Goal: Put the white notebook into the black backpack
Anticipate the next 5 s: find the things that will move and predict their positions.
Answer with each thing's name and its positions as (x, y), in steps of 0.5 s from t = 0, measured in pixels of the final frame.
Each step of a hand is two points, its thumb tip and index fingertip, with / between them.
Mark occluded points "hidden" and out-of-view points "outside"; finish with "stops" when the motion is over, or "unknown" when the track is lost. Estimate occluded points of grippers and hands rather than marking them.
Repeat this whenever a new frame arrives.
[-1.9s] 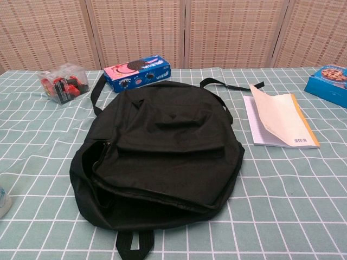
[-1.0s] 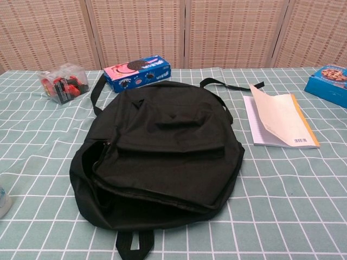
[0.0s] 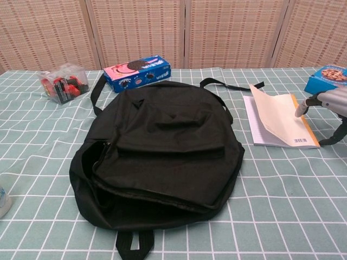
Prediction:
white notebook with yellow spine: (280, 119) (267, 116) (257, 111) (251, 109) (258, 118) (260, 120) (259, 120) (253, 118) (245, 110) (245, 102) (252, 81)
black backpack: (157, 156) (157, 156) (157, 156) (151, 155) (150, 155) (150, 155) (150, 155) (149, 154) (146, 152) stops
right robot hand: (319, 143)/(297, 116) (300, 138)/(281, 115) (288, 126)/(273, 110) (271, 120)/(278, 118) (254, 122)/(266, 121) (277, 132)/(265, 111) (280, 140)/(264, 117) (268, 133)/(255, 117) (256, 119)/(256, 114) (256, 112)/(258, 106) (264, 92)/(267, 84)

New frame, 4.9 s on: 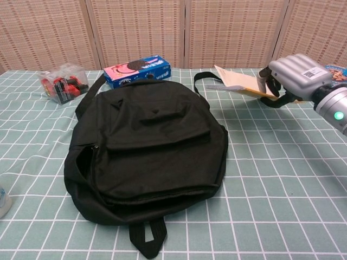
white notebook with yellow spine: (249, 87) (264, 55) (312, 0) (301, 5) (301, 11) (305, 10) (314, 5) (319, 2) (316, 3) (268, 19) (230, 51)
black backpack: (145, 151) (145, 151) (145, 151) (145, 151) (145, 151) (146, 151) (150, 152) (150, 152) (150, 148) (151, 134) (153, 130)
left robot hand: outside outside (25, 120)/(62, 82) (82, 155)/(122, 119) (87, 176)/(127, 139) (92, 192)/(139, 152) (110, 184)/(151, 151) (112, 155)/(135, 130) (114, 119)/(121, 105) (109, 66)/(112, 68) (110, 44)/(111, 50)
right robot hand: (261, 99)/(264, 93) (278, 63)/(283, 50) (336, 1)/(342, 0) (336, 7)/(340, 0) (332, 14)/(337, 0) (338, 12)/(343, 0) (344, 8)/(346, 0) outside outside (324, 17)/(322, 0) (278, 67)/(274, 43)

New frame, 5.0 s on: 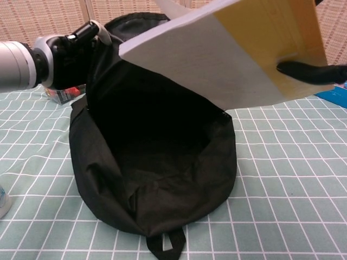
white notebook with yellow spine: (230, 51) (205, 109) (181, 145) (168, 155) (177, 152) (172, 139) (161, 136) (156, 137) (152, 141) (146, 141) (144, 142)
black backpack: (153, 130) (157, 139) (157, 141) (157, 138) (155, 122) (152, 114) (144, 114) (136, 110) (130, 108) (125, 108) (124, 114)
left robot hand: (110, 44)/(111, 50) (109, 47)/(111, 52) (108, 47)/(109, 52) (102, 45)/(104, 50) (92, 38)/(94, 44) (88, 39)/(91, 44) (78, 35)/(81, 41) (68, 28)/(72, 35) (59, 24)/(63, 31) (50, 22)/(54, 29) (53, 29)/(57, 35)
right robot hand: (278, 67)/(274, 43) (252, 121)/(251, 98) (218, 153)/(217, 138) (200, 163)/(196, 156) (209, 156)/(206, 148) (205, 142)/(201, 135) (191, 143)/(188, 136) (187, 145)/(180, 138) (190, 148)/(182, 140) (197, 149)/(175, 119) (257, 107)/(231, 63)

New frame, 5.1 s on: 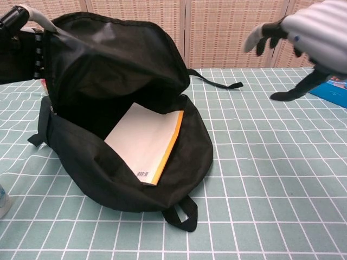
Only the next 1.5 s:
black backpack: (124, 115) (126, 139) (128, 153) (128, 153)
left robot hand: (55, 30)/(59, 37) (55, 50)/(66, 52) (55, 61)/(70, 61) outside
right robot hand: (271, 97)/(246, 51) (316, 89)/(294, 50) (343, 84)/(323, 49) outside

